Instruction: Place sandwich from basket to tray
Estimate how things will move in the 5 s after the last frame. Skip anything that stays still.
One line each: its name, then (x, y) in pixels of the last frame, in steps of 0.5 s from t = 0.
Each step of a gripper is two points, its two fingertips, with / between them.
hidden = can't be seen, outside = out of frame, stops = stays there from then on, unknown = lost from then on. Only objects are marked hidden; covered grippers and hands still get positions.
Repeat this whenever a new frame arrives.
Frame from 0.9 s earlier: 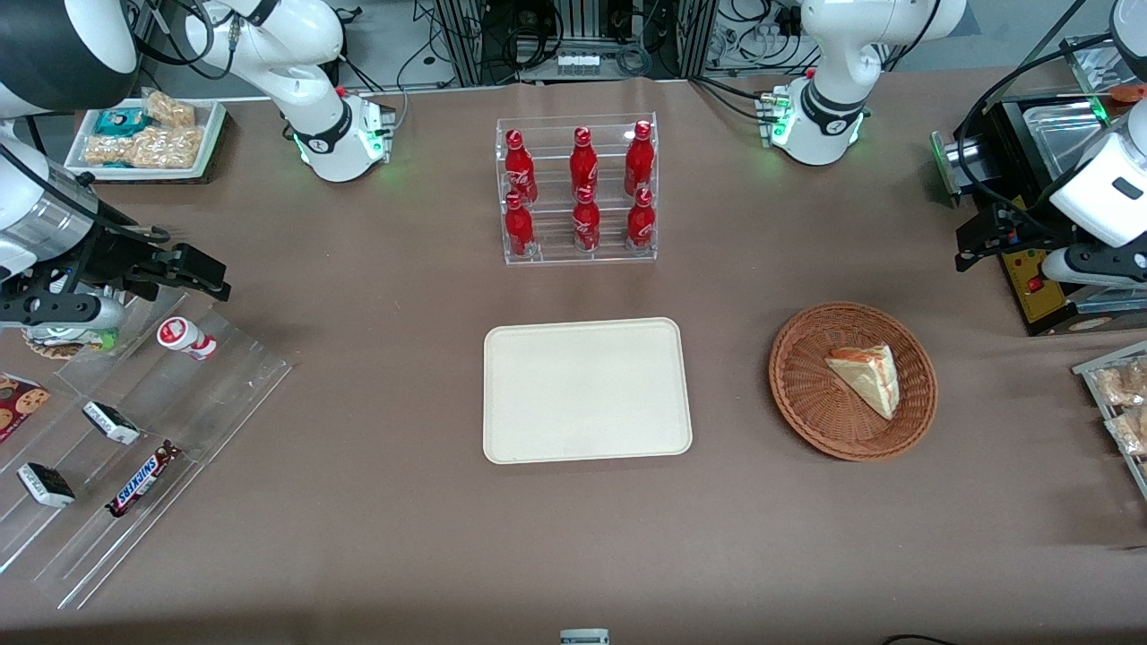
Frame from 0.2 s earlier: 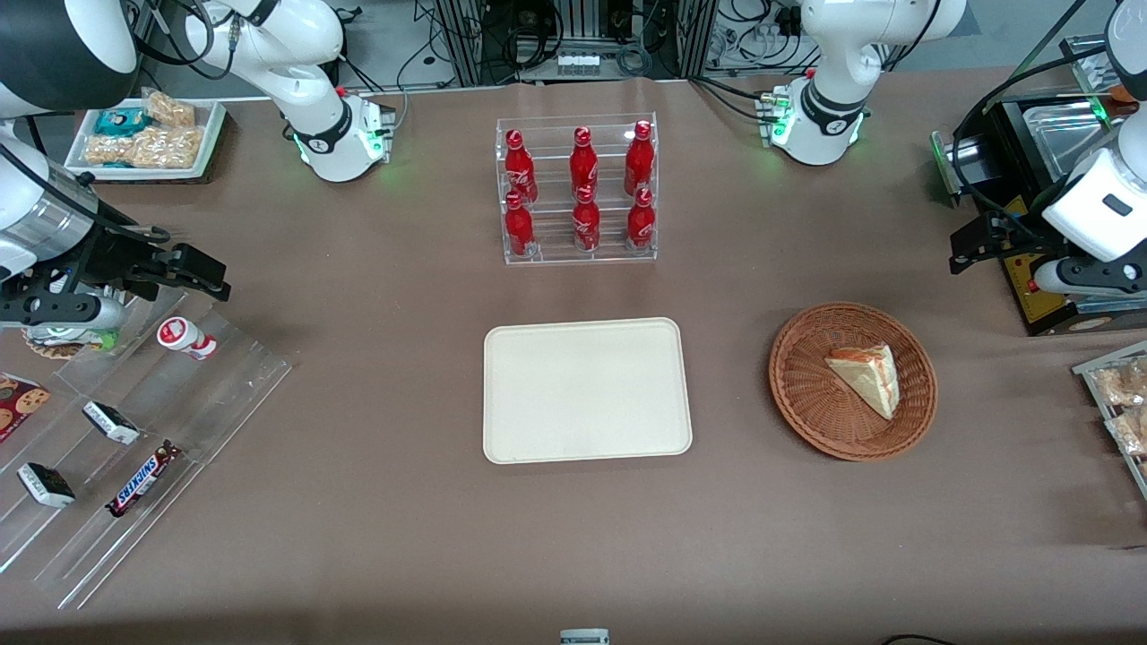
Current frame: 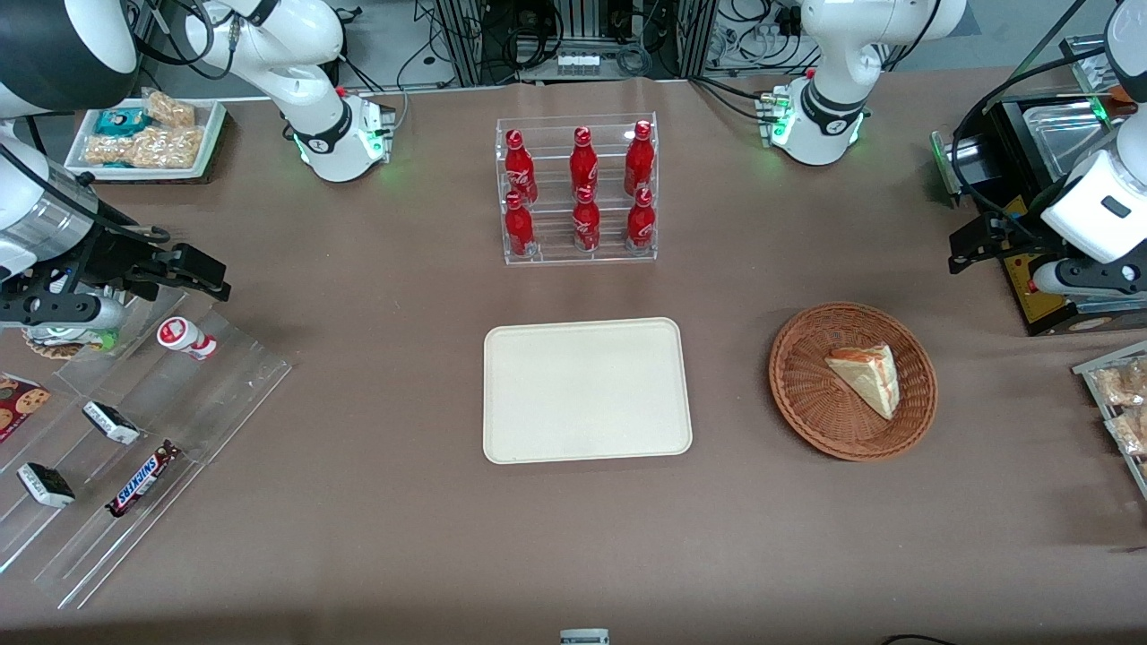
triangular sandwich: (867, 378) (867, 378) (867, 378) (867, 378) (863, 381) (854, 387) (846, 392) (702, 409) (614, 406) (587, 396) (586, 396)
gripper: (953, 268)/(1026, 271) (922, 305)/(988, 308) (884, 352)/(941, 350) (883, 370)/(920, 339) (869, 381)/(891, 344) (867, 377)/(878, 358) (850, 383)/(858, 374) (691, 399)/(699, 396) (600, 382)/(608, 380) (587, 378)/(595, 377) (573, 385)/(609, 378)

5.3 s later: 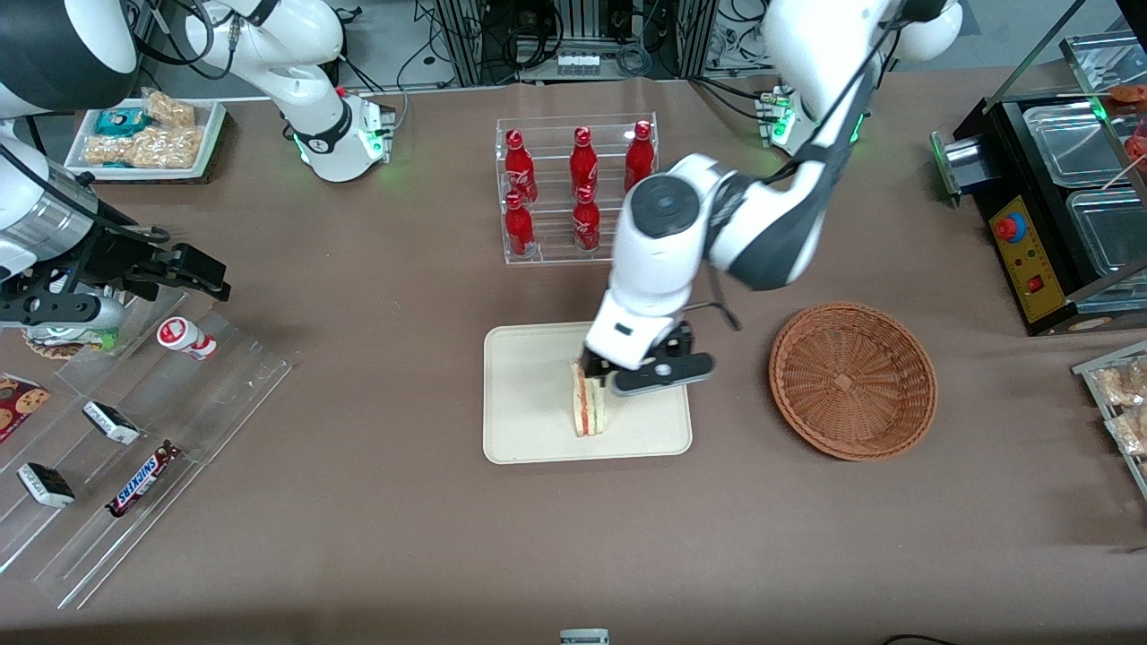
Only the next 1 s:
gripper: (605, 382)/(662, 370) (715, 390)/(771, 370) (860, 349)/(922, 337)

